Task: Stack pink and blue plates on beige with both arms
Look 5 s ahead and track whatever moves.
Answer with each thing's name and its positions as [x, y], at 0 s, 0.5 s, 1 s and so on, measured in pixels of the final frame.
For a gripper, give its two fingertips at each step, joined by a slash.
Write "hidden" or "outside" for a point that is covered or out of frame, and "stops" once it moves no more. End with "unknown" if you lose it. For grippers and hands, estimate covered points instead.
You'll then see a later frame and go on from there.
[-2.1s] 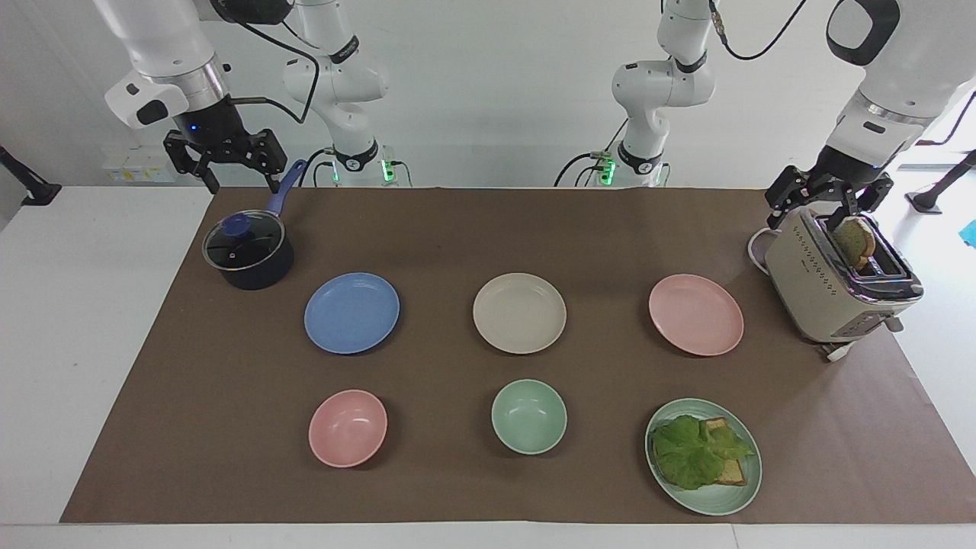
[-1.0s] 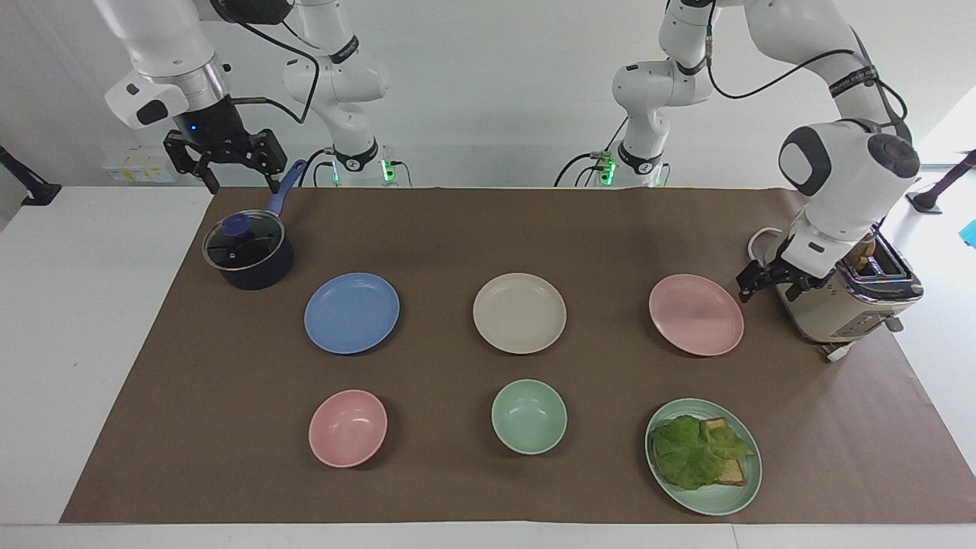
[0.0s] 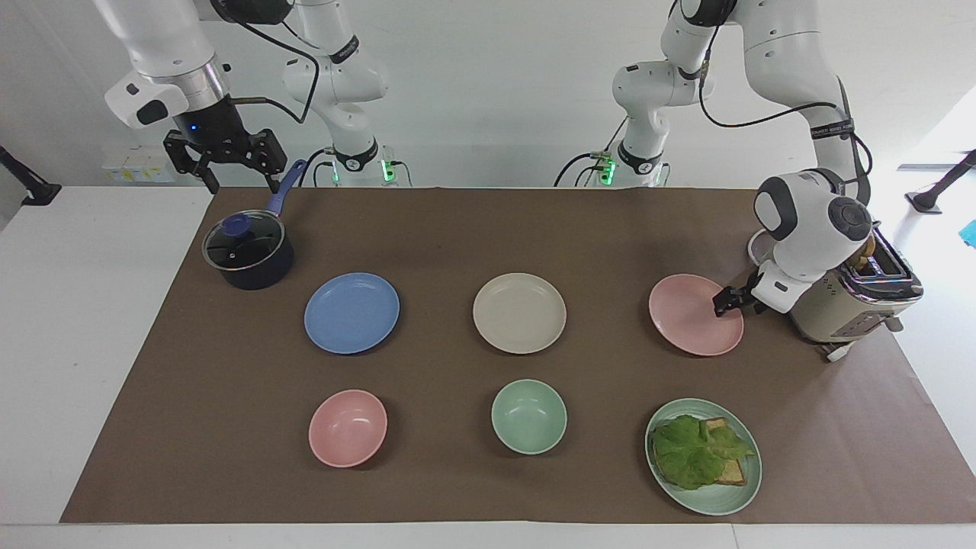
pink plate: [695, 314] [695, 316] [697, 313] [701, 301] [649, 292] [543, 288] [527, 311] stops
robot's left gripper: [721, 313]/[758, 310] [731, 312]/[742, 311] [738, 308]/[739, 308] [761, 283]/[762, 283] [698, 284]/[700, 284] [586, 275]/[588, 275] [569, 305]/[570, 305] [570, 306]/[573, 305] [571, 313]/[603, 304] [688, 296]/[731, 289] [748, 254]/[800, 251]
robot's right gripper: [217, 189]/[274, 189] [217, 189]/[274, 189] [217, 189]/[274, 189] [217, 189]/[274, 189] [217, 189]/[274, 189] [216, 189]/[273, 189] [214, 191]/[271, 191] [241, 239]/[292, 238] [272, 284]/[318, 282] [285, 313]/[327, 307] [301, 321]/[324, 318]

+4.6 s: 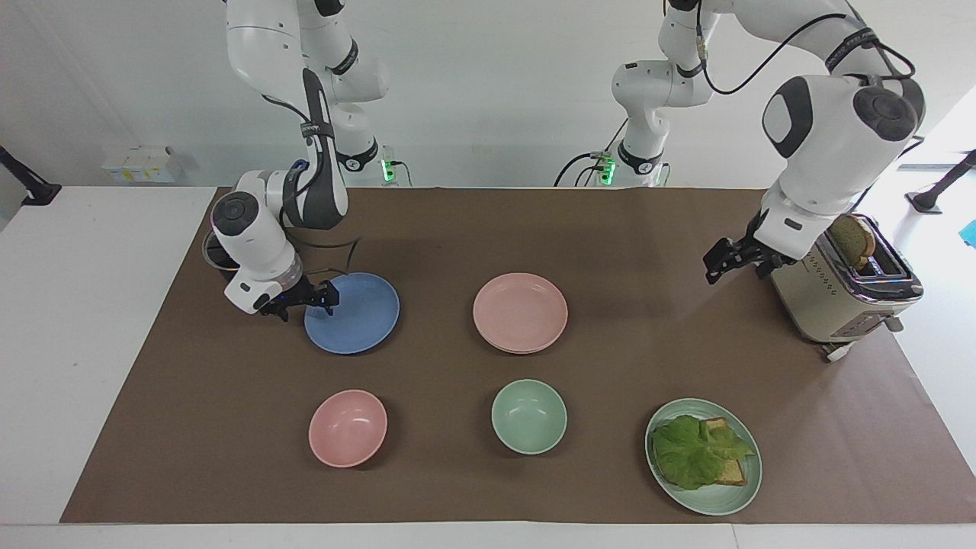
blue plate: [352, 313] [354, 313] [352, 304] [366, 293] [441, 286] [511, 297] [527, 302] [521, 307] stops
robot's left gripper: [716, 278]/[762, 273] [757, 248]/[810, 247] [768, 236]/[822, 235] stops
robot's right gripper: [287, 319]/[328, 313] [307, 321]/[322, 320] [309, 313]/[312, 313] [307, 289]/[311, 288] [393, 282]/[396, 282] [472, 295]/[475, 295] [480, 302]/[483, 302] [476, 309]/[480, 308] [440, 324]/[473, 318] [331, 295]/[382, 293] [263, 241]/[316, 244]

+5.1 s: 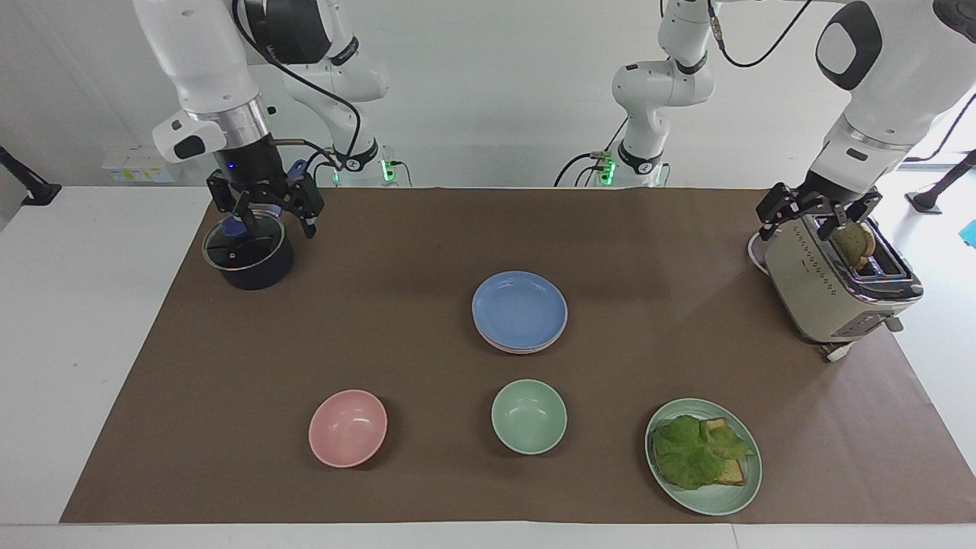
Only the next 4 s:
robot's right gripper: [255, 229]/[308, 233] [203, 172]/[260, 174] [210, 177]/[267, 178] stops

